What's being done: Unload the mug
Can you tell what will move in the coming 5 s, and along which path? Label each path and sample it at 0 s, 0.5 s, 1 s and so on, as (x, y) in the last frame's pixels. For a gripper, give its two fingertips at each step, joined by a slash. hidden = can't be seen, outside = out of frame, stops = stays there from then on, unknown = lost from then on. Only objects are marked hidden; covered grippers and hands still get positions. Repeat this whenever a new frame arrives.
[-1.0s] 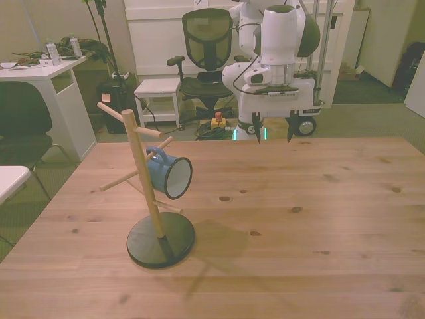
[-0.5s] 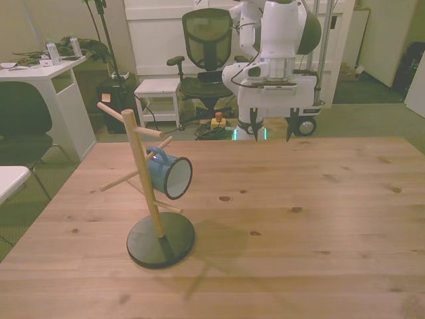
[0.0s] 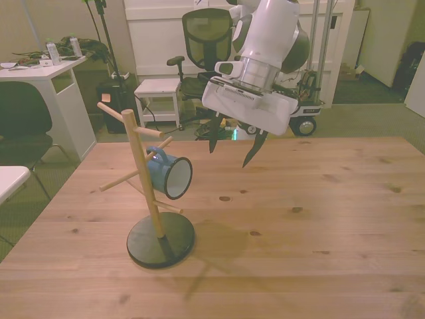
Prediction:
gripper: (216, 150)/(246, 163) (223, 148)/(251, 169) (199, 154)/(221, 180) (195, 142)/(212, 170) (196, 133)/(208, 162) (188, 144)/(198, 174) (178, 145)/(185, 175) (170, 144)/(175, 173) (165, 148)/(168, 170) (163, 155)/(165, 165) (164, 158)/(164, 159)

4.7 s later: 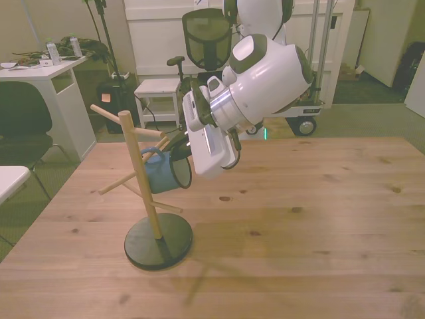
blue mug: (166, 170) (169, 167) (176, 163) (184, 156) (201, 148) (231, 151) (240, 172) (260, 183) (278, 195) (275, 210) (272, 217)
gripper: (164, 157)/(164, 162) (165, 157)/(165, 157) (169, 153)/(169, 153) (179, 144)/(179, 144) (188, 135)/(188, 135) (231, 146)/(231, 146) (220, 168)/(220, 168) (249, 186)/(249, 186) (259, 198)/(259, 198) (257, 214)/(257, 214) (255, 217)/(255, 217)

